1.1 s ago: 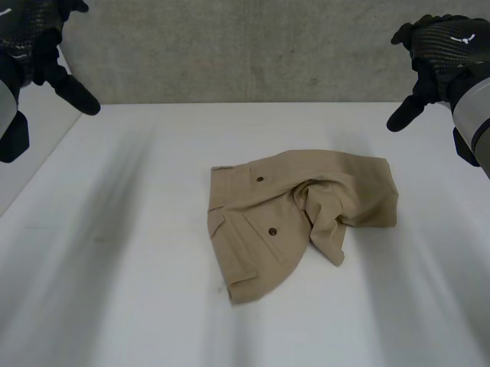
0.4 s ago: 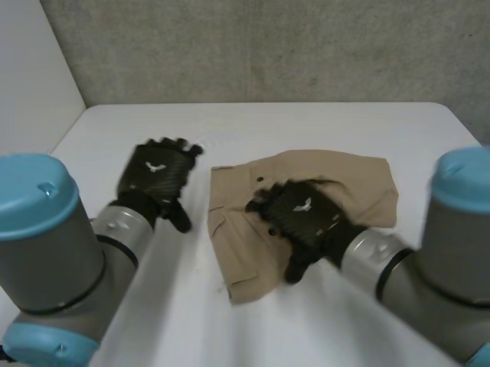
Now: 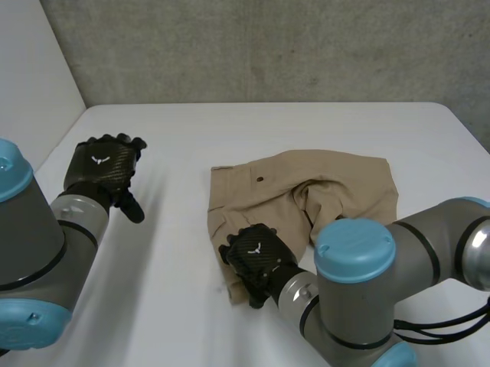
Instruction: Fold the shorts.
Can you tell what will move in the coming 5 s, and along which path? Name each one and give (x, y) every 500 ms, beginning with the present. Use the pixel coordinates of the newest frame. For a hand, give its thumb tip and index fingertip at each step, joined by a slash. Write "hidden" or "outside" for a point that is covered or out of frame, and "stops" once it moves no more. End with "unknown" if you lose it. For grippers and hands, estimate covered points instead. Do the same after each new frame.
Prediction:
khaki shorts: (295, 212) (299, 204) (247, 171) (297, 226) (297, 226) (262, 119) (262, 176) (259, 214) (242, 173) (231, 189) (236, 107)
left robot hand: (139, 219)/(143, 144) (67, 160)/(53, 73) (22, 133)/(0, 50) (216, 263)/(225, 187) (237, 245)/(243, 206) (129, 40)/(122, 23) (144, 112)/(144, 94) (150, 158)/(154, 138) (121, 97)/(121, 73) (120, 85)/(120, 58) outside
right robot hand: (256, 304)/(224, 255) (203, 189)/(162, 130) (332, 44)/(331, 19) (383, 194)/(377, 170) (386, 203)/(381, 177) (423, 73)/(449, 55) (384, 191)/(384, 152) (360, 264)/(340, 211) (393, 157)/(376, 118) (389, 115)/(374, 83) outside

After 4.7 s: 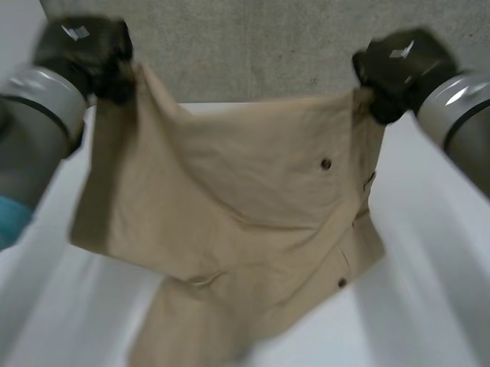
khaki shorts: (229, 210) (241, 38) (253, 125) (264, 211) (265, 227) (269, 221) (285, 205) (282, 207) (288, 208) (292, 209) (279, 223)
left robot hand: (127, 93)/(129, 65) outside outside (126, 304)/(142, 271) (149, 239)/(162, 212) (181, 172)/(191, 149) (197, 150)/(226, 110) (166, 191)/(196, 116) (162, 234)/(164, 159) (147, 230)/(145, 153) (182, 194)/(183, 116)
right robot hand: (378, 115)/(363, 86) outside outside (394, 294)/(361, 260) (393, 261)/(367, 232) (389, 220)/(371, 196) (380, 173)/(374, 130) (382, 215)/(374, 154) (414, 234)/(405, 198) (333, 215)/(312, 190) (282, 199)/(256, 146)

